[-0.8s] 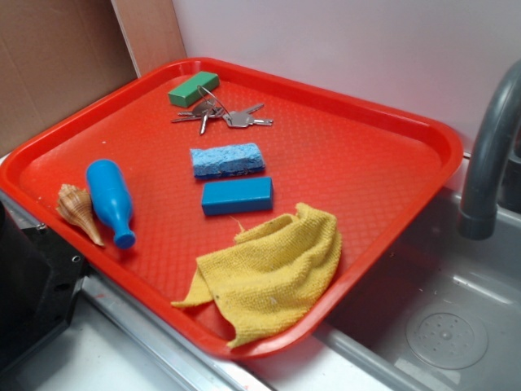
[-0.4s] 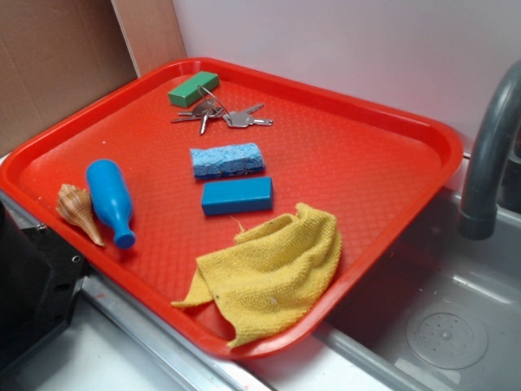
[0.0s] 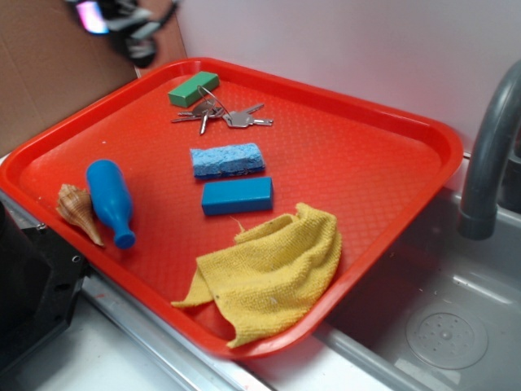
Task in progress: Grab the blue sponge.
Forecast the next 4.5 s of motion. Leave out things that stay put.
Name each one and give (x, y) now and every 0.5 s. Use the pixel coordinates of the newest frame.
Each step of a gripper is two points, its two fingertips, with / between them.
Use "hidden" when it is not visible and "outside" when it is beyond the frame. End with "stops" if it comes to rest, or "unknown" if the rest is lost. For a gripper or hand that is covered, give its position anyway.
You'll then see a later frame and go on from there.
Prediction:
blue sponge: (228, 160) (228, 160) (229, 161) (230, 162) (187, 132) (122, 73) (78, 29) hidden hidden hidden
blue block: (237, 195) (237, 195) (247, 196) (273, 198) (278, 199) stops
robot's right gripper: (118, 39)/(152, 64) (176, 114)/(187, 144) (197, 151)/(204, 186) (244, 152)/(250, 189) (220, 146)/(226, 173) (109, 73)/(124, 96) (85, 1)/(118, 19) outside outside outside

